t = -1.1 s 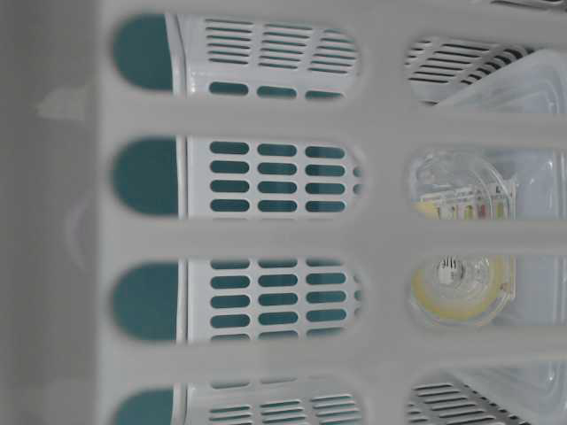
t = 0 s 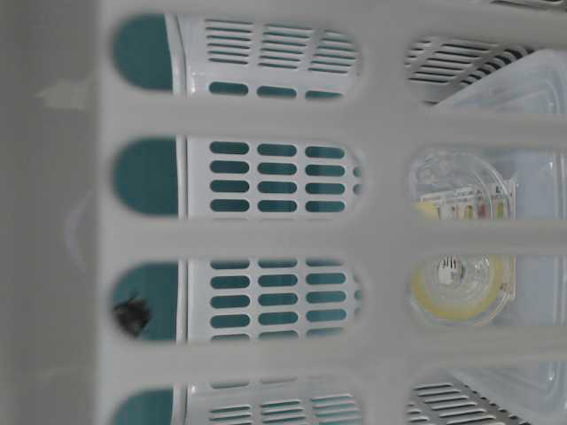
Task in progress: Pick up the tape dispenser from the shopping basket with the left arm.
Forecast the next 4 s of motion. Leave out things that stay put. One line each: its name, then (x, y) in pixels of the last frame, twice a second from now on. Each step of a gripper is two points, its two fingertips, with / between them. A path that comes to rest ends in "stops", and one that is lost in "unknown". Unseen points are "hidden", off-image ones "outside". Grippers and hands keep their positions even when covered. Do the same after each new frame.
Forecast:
clear tape dispenser with yellowish tape: (459, 243) (459, 243) (459, 243) (265, 237) (150, 235) (158, 239) (166, 243) stops
black robot gripper: (151, 312)/(124, 312) (357, 288)/(341, 273) (479, 276)/(460, 270) (280, 269)/(266, 262) (160, 265)/(149, 258) (167, 268)/(157, 261) (174, 271)/(163, 264) stops

